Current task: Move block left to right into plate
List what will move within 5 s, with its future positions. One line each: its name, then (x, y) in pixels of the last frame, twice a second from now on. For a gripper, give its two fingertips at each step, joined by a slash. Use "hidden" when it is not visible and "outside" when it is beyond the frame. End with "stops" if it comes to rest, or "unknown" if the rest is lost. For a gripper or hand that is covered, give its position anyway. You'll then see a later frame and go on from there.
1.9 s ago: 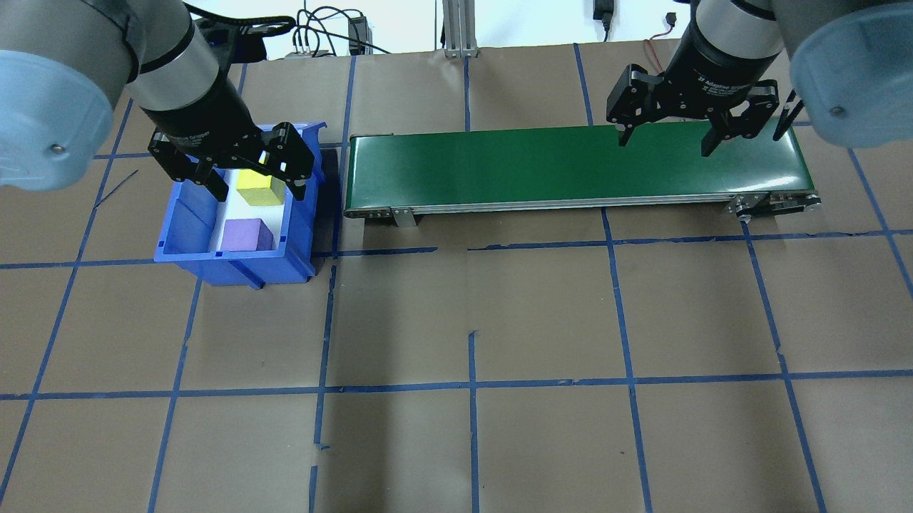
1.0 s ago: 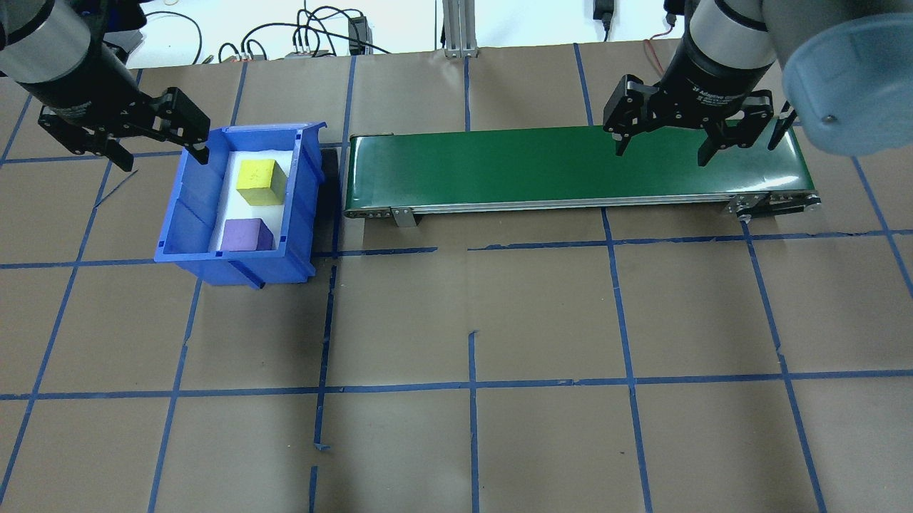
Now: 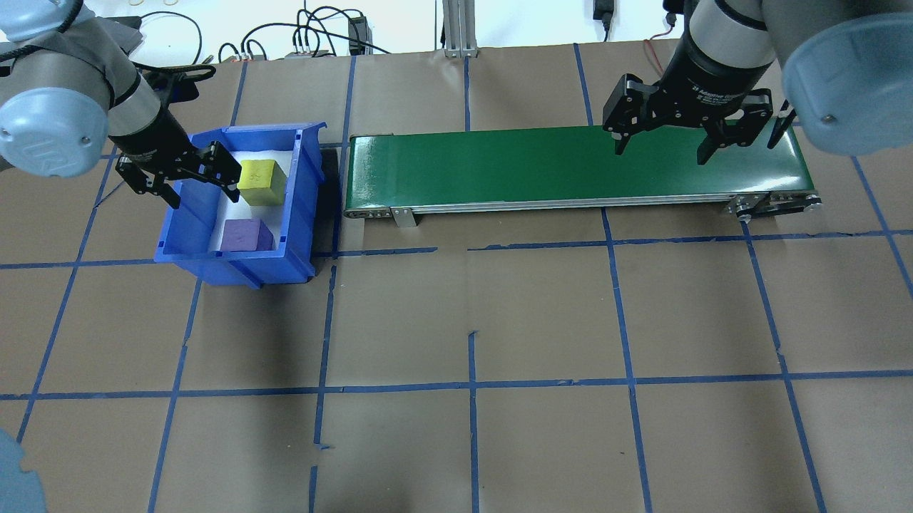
purple block: (247, 239) (247, 239) (247, 239) (248, 225) (251, 164) (288, 129) (361, 150) (390, 165) (410, 162) (425, 161) (441, 161)
robot's left gripper: (180, 203)/(235, 197) (199, 220)/(251, 214) (216, 235)/(265, 232) (240, 238)/(257, 237) (225, 151)/(245, 151) (280, 117)/(302, 118) (364, 146)/(396, 148) (361, 149)/(411, 151) (299, 104)/(355, 103) (215, 115)/(268, 109) (232, 154)/(280, 147)

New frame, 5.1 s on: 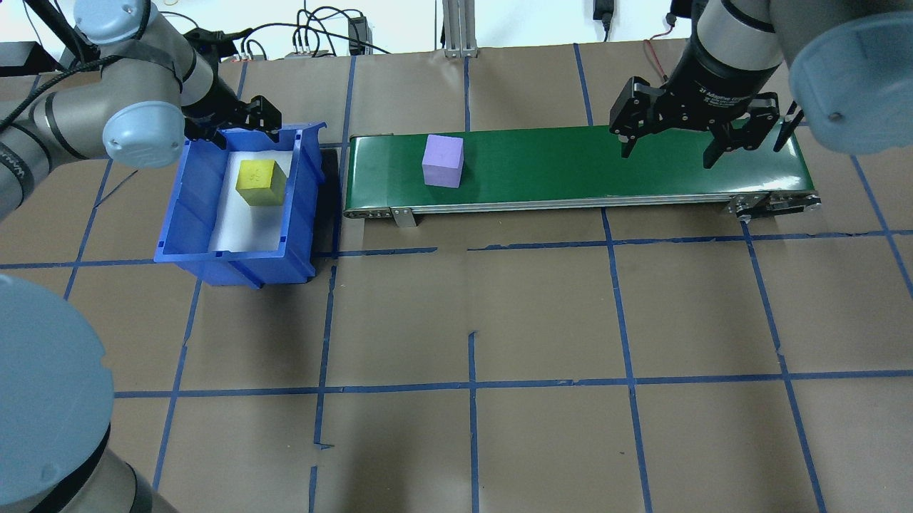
purple block: (444, 161) (471, 159) (489, 158) (507, 158) (527, 157) (547, 156) (565, 155) (583, 155) (603, 153) (622, 152) (641, 152)
yellow block: (261, 182) (259, 177) (250, 148) (290, 105) (353, 145) (369, 160) (377, 160) (394, 158) (413, 157) (432, 156) (450, 155)
robot's left gripper: (235, 161)/(282, 155) (262, 185)/(276, 183) (243, 151)/(257, 149) (290, 106)/(305, 104) (355, 148)/(369, 148) (346, 160)/(393, 159) (324, 142)/(374, 142) (248, 152)/(310, 152) (194, 181)/(265, 177) (192, 184)/(265, 179) (190, 188)/(263, 184)
robot's right gripper: (627, 152)/(703, 162) (627, 149)/(703, 159) (613, 196)/(684, 205) (602, 227)/(666, 234) (619, 191)/(681, 198) (683, 152)/(744, 158) (722, 125)/(778, 123) (688, 125)/(736, 129) (684, 121)/(730, 138) (683, 126)/(729, 143) (693, 132)/(740, 140)

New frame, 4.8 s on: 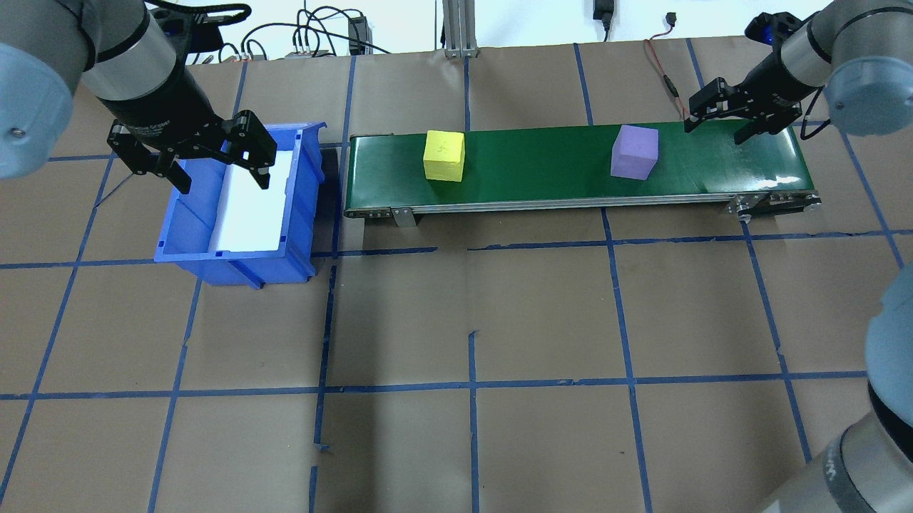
purple block: (635, 152) (653, 151) (675, 151) (693, 150) (710, 149) (721, 149) (731, 152) (752, 151) hidden hidden hidden
yellow block: (444, 155) (462, 155) (482, 154) (500, 154) (520, 153) (539, 152) (558, 151) (573, 150) (591, 149) (613, 148) (630, 148)
robot's right gripper: (688, 129)/(735, 140) (695, 125)/(743, 134) (692, 125)/(738, 136) (691, 126)/(737, 139) (691, 129)/(738, 141) (692, 136)/(737, 147) (712, 156)/(731, 161) (741, 155)/(761, 159) (862, 171)/(884, 172) outside outside

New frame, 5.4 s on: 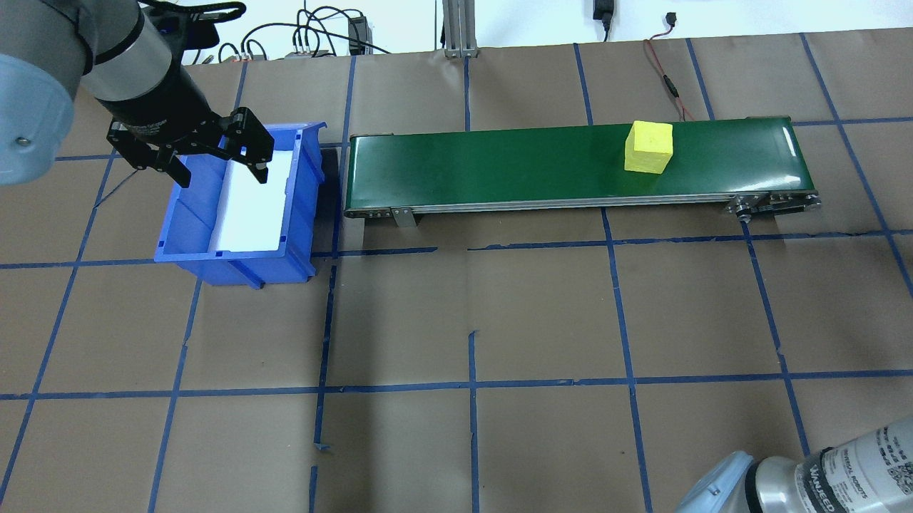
yellow block: (649, 147) (663, 145) (683, 145) (700, 145) (720, 144) (735, 145) (739, 146) (748, 144) (796, 146) (833, 151) hidden
robot's right gripper: outside outside (833, 139)/(888, 144) (747, 109)/(800, 115) (717, 122)/(765, 131) (707, 131)/(752, 140) (710, 143)/(740, 149) (719, 143)/(745, 148) (778, 146)/(809, 142) (896, 193)/outside outside

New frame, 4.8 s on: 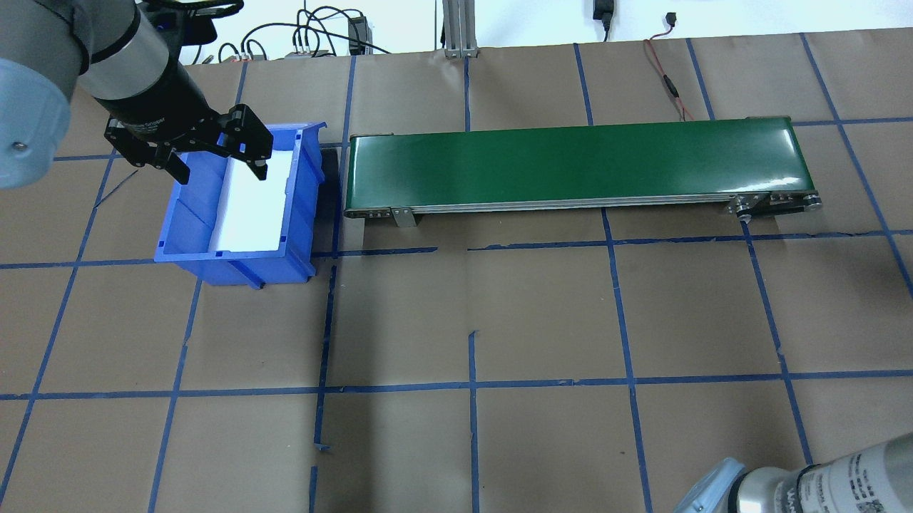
robot's left gripper: (189, 178)/(262, 174) (190, 178)/(262, 174) (190, 178)/(262, 175) (190, 179)/(262, 175) (188, 181)/(261, 177) (173, 213)/(249, 207) (168, 214)/(246, 208) (169, 212)/(246, 206) (173, 204)/(250, 196) stops
robot's right gripper: outside outside outside outside outside outside outside (850, 172)/outside (733, 184)/(818, 170) (682, 197)/(765, 184) (617, 158)/(696, 149)

